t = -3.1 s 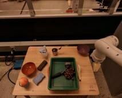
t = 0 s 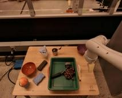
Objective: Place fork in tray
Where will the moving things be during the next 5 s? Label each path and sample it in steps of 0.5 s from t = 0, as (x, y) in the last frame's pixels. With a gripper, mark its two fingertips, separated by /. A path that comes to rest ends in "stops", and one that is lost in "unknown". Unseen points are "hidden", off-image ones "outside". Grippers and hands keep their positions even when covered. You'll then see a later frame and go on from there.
robot's right gripper: (89, 72)/(82, 59) (87, 71)/(80, 59) (86, 71)/(79, 59) (80, 68)/(73, 56) (75, 63)/(68, 51) (69, 59)/(64, 48) (70, 57)/(64, 46) (65, 55)/(58, 44) (64, 54)/(58, 44) (63, 54)/(57, 45) (63, 55)/(57, 45)

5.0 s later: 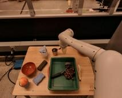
metal fork: (59, 49) (59, 49) (59, 49) (59, 49) (58, 49) (58, 48) (58, 48) (58, 47) (58, 50) (58, 56) (57, 61)
robot's right gripper: (63, 55)/(57, 45) (62, 56)/(57, 47) (60, 57)/(54, 48) (60, 57)/(54, 48) (59, 54)/(56, 51) (58, 52)/(57, 51) (58, 51)/(57, 49) (59, 46)/(59, 45) (60, 50)/(59, 50) (60, 55)/(60, 54) (59, 59)/(59, 59)

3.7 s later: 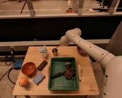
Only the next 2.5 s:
metal fork: (58, 47) (58, 53) (58, 58) (57, 63) (57, 66) (57, 67)
robot's right gripper: (59, 46)/(59, 46) (60, 53)/(59, 52) (60, 56)/(59, 56) (59, 61)/(58, 61) (59, 66)/(56, 65) (63, 68)/(52, 64)

